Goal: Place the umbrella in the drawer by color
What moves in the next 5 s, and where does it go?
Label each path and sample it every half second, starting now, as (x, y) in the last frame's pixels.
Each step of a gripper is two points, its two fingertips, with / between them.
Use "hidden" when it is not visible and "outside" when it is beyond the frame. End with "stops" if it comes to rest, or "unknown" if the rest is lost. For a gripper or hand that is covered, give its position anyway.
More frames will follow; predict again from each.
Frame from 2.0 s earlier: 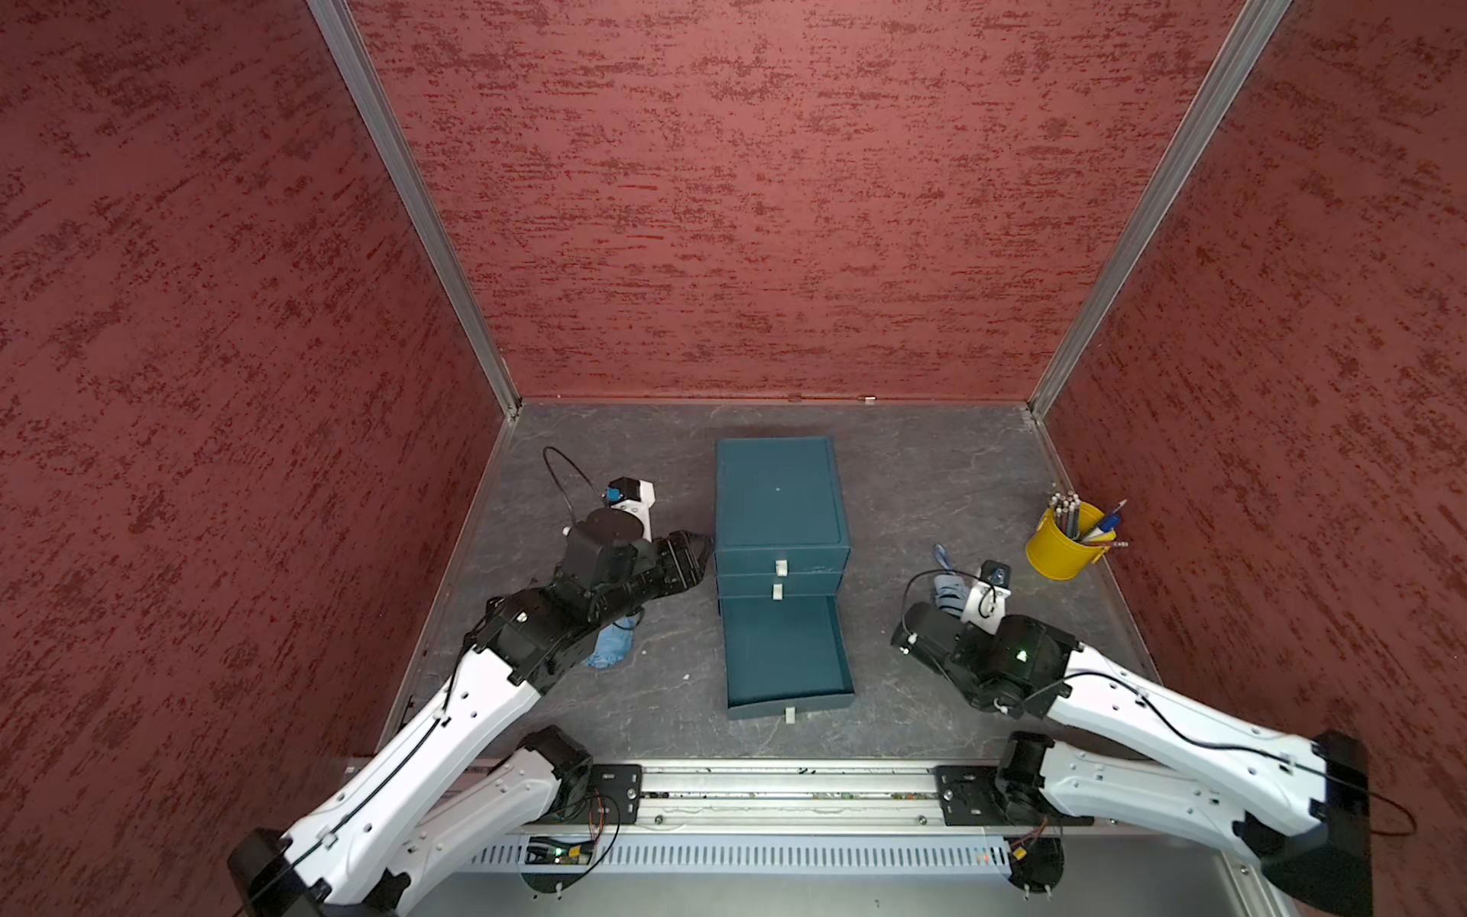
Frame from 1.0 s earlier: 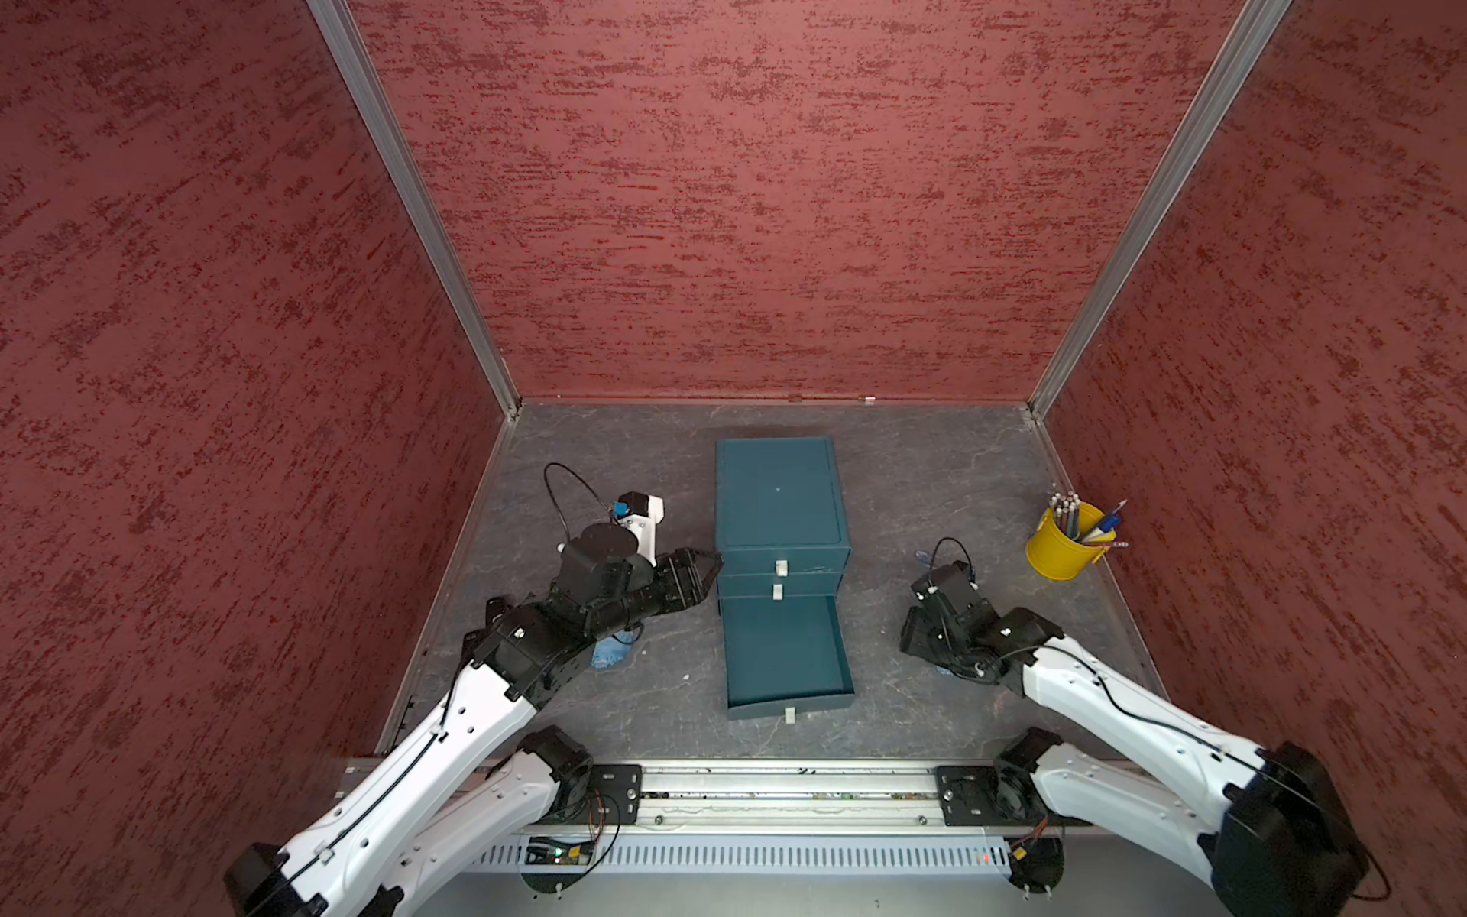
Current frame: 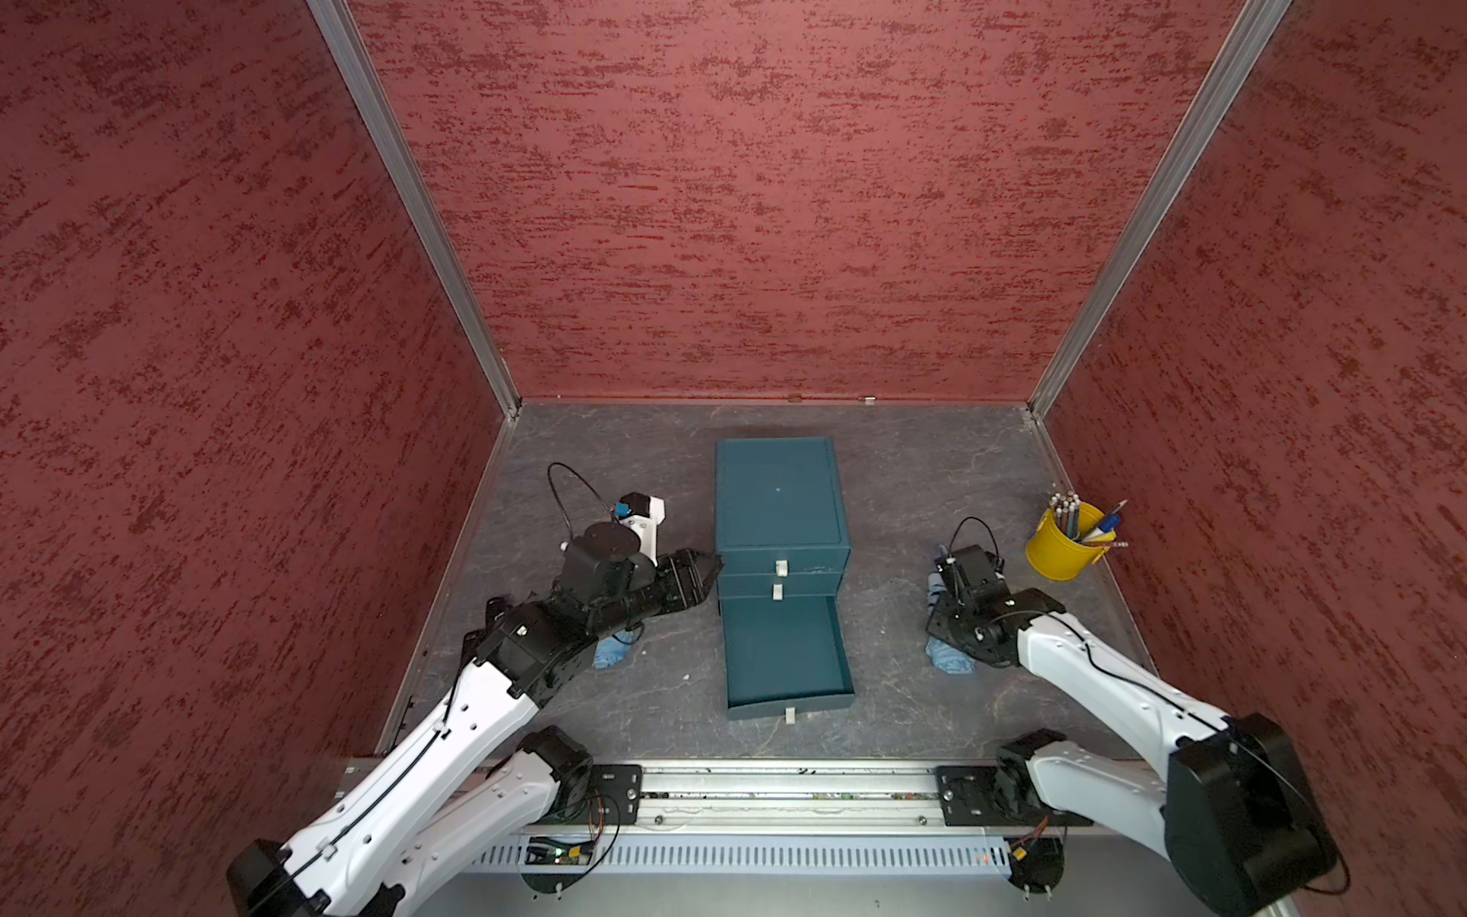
light blue umbrella with dark stripes: (947, 626) (929, 629) (924, 607) (863, 567) (785, 577) (767, 573) (773, 579) (774, 587) (773, 594) (787, 643) (772, 674)
robot's left gripper: (694, 568)/(721, 561) (695, 570)/(722, 563) (698, 568)/(726, 562) (754, 586)/(777, 598) (774, 584)/(792, 595) (765, 577)/(771, 579) (768, 582)/(771, 583) (768, 587)/(766, 588) (762, 589)/(762, 591) (693, 542)/(720, 537) (702, 543)/(735, 536)
robot's right gripper: (934, 622)/(959, 634) (914, 634)/(939, 646) (935, 638)/(937, 639) (877, 585)/(879, 585) (792, 605)/(793, 604) (775, 600)/(777, 599) (777, 615)/(806, 600) (783, 640)/(799, 627) (782, 640)/(786, 638) (798, 671)/(802, 670) (780, 709)/(785, 710)

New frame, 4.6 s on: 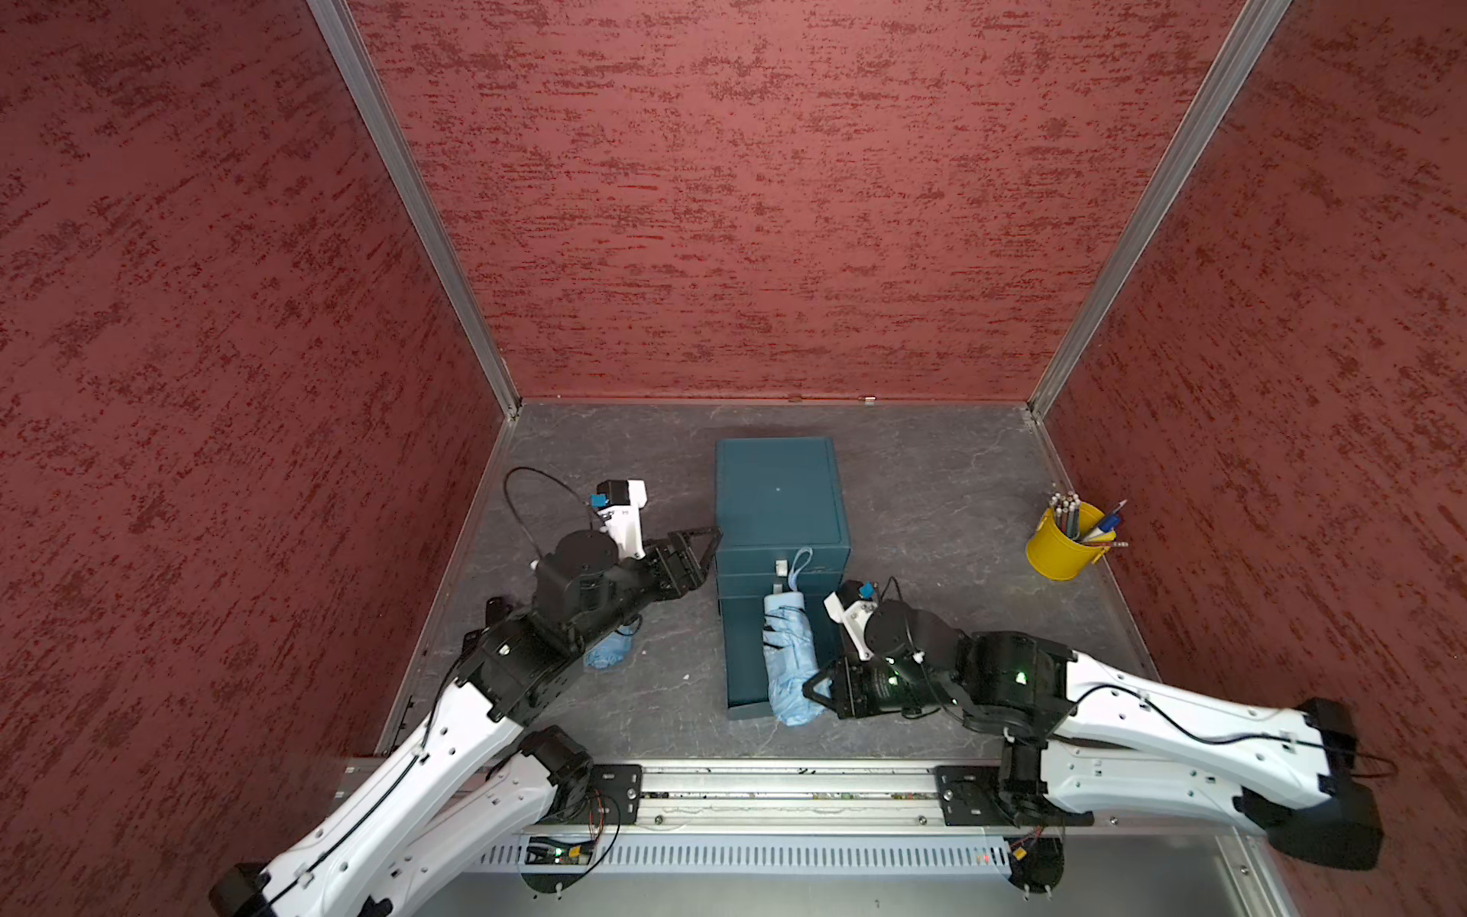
light blue umbrella with dark stripes: (791, 656) (766, 681) (758, 662) (746, 652) stops
robot's left gripper: (688, 540)/(720, 532) (707, 544)/(738, 537) (716, 541)/(744, 535) (715, 542)/(743, 536) (710, 545)/(741, 538) (605, 570)/(639, 541) (595, 620)/(626, 586) (600, 614)/(633, 594) (608, 594)/(643, 579) (618, 588)/(644, 578) (632, 579)/(633, 579)
robot's right gripper: (805, 692)/(809, 692) (772, 706)/(776, 707) (767, 681)/(770, 683) (748, 659)/(765, 667) (761, 653)/(771, 655) (755, 673)/(783, 665) (746, 669)/(796, 654) (750, 668)/(797, 653) stops

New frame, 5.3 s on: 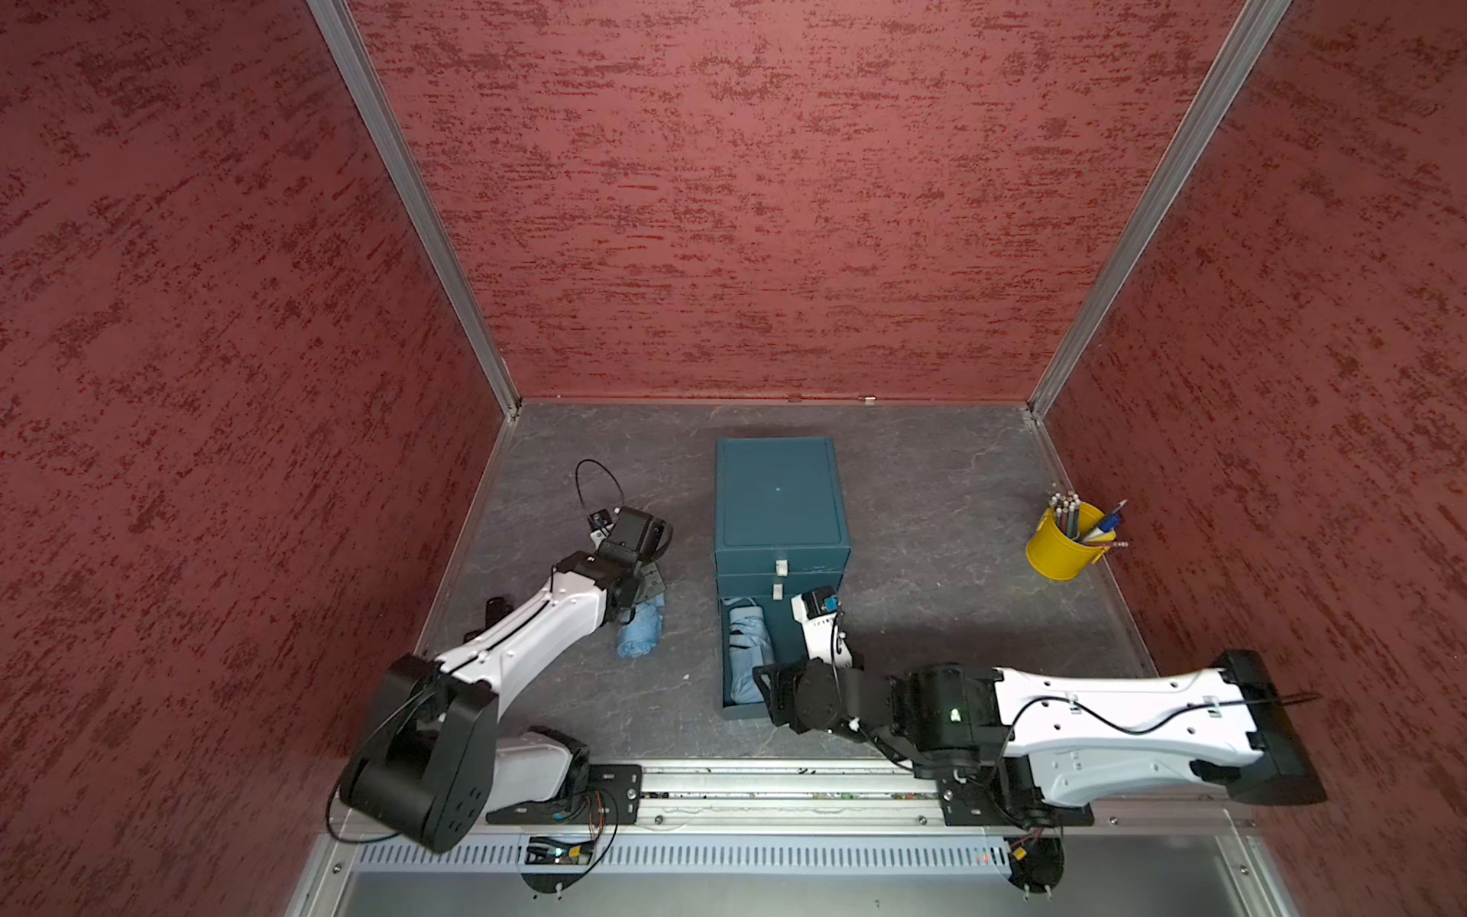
light blue folded umbrella: (642, 610) (665, 584) (678, 565) (686, 566) (714, 605) (770, 645) (807, 674) (804, 670) (798, 655) stops
robot's left gripper: (632, 582)/(634, 581) (637, 547)/(638, 546) (660, 544)/(660, 543) (665, 548)/(665, 547) (648, 559)/(653, 540) (679, 540)/(706, 531) (698, 535)/(732, 529) (701, 524)/(736, 519) stops
robot's right gripper: (754, 675)/(799, 660) (690, 644)/(736, 623) (679, 604)/(712, 592) (689, 610)/(701, 606) (709, 633)/(718, 630) (806, 692)/(817, 688) (831, 723)/(843, 718) (817, 706)/(829, 703) (805, 683)/(817, 683) (792, 663)/(833, 661) (806, 686)/(806, 686)

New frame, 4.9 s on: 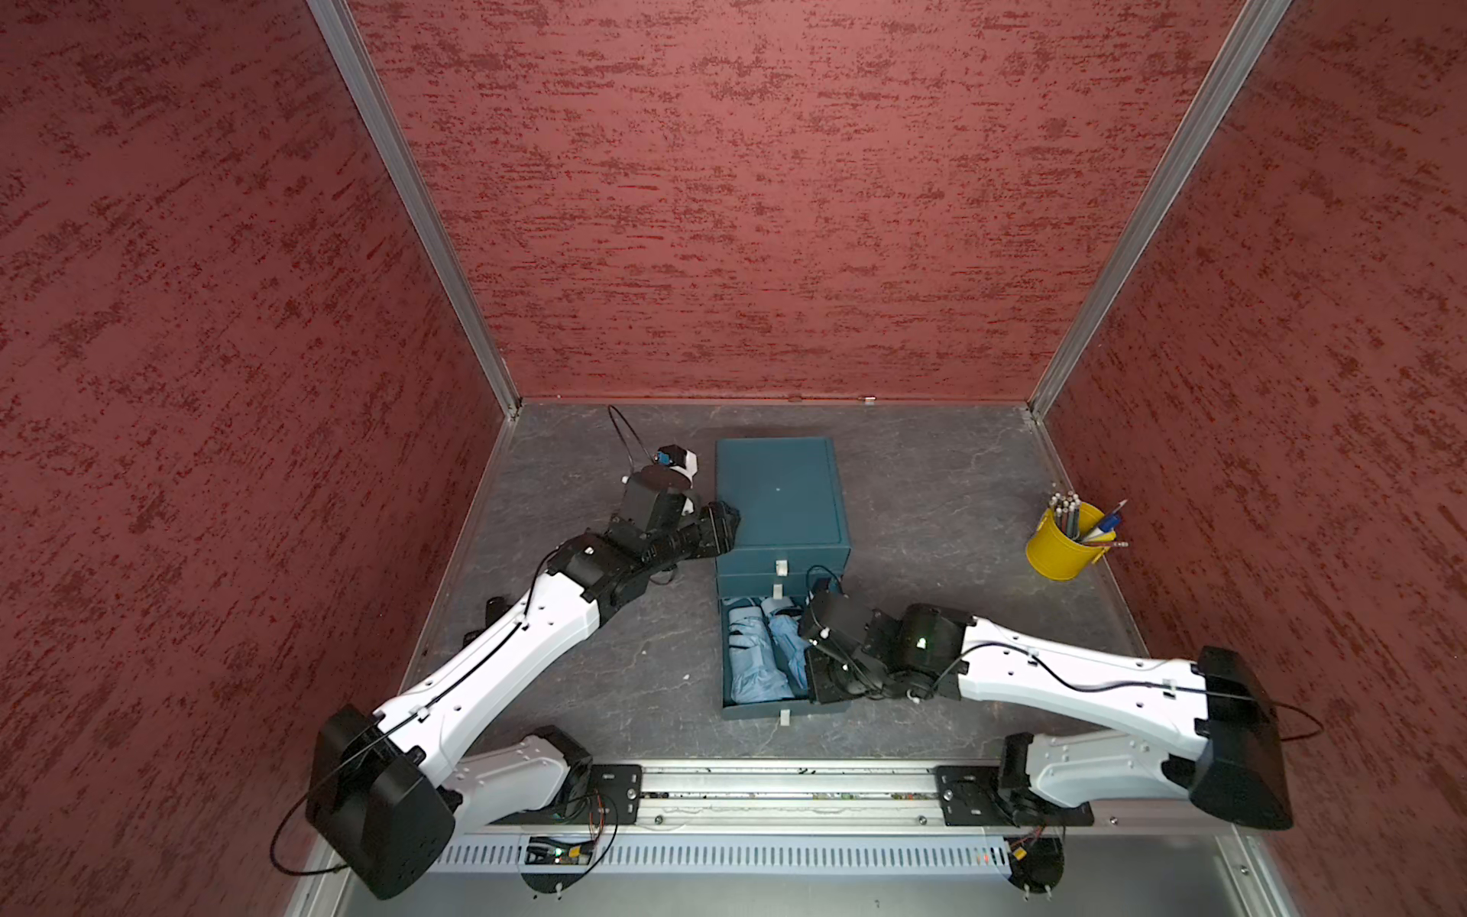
light blue umbrella with dark stripes: (749, 653) (749, 653) (749, 653) (749, 649) (749, 628) (749, 598) hidden hidden hidden hidden hidden
light blue folded umbrella: (800, 649) (800, 649) (800, 649) (800, 645) (800, 625) (800, 596) hidden hidden hidden hidden hidden
teal drawer: (782, 653) (782, 653) (782, 653) (782, 649) (780, 630) (778, 600) (777, 575) stops
robot's left gripper: (704, 520)/(737, 516) (708, 518)/(737, 515) (708, 517)/(736, 513) (710, 516)/(736, 514) (709, 518)/(734, 516) (716, 517)/(736, 517) (718, 516)/(733, 517) (720, 511)/(733, 511) (718, 514)/(738, 514) (699, 509)/(739, 509) (565, 496)/(632, 482)
robot's right gripper: (810, 681)/(811, 681) (776, 750)/(814, 730) (750, 735)/(792, 716) (737, 724)/(778, 706) (738, 701)/(777, 686) (743, 662)/(781, 648) (742, 622)/(779, 609) (740, 617)/(780, 601) (762, 620)/(807, 600) (842, 564)/(911, 544) (928, 563)/(1001, 563)

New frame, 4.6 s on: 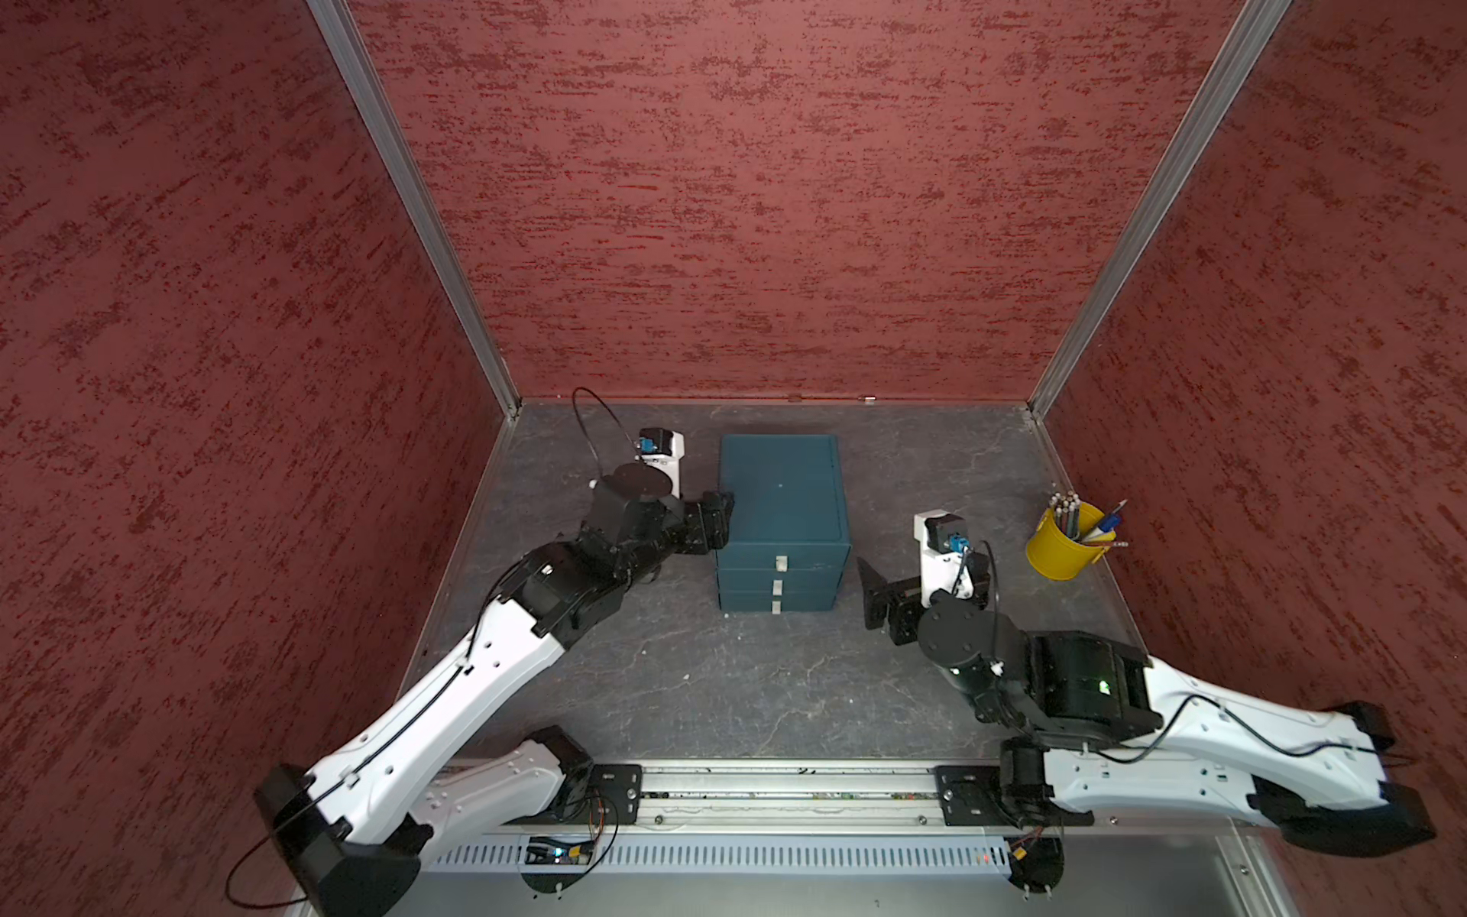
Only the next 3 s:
robot's left gripper: (684, 496)/(731, 497) (549, 511)/(615, 493) (521, 540)/(577, 516) (551, 523)/(605, 510) (562, 515)/(616, 506) stops
robot's right gripper: (860, 563)/(931, 545) (944, 553)/(1017, 560) (979, 543)/(1044, 565) (972, 543)/(1030, 562) (948, 495)/(1003, 500) stops

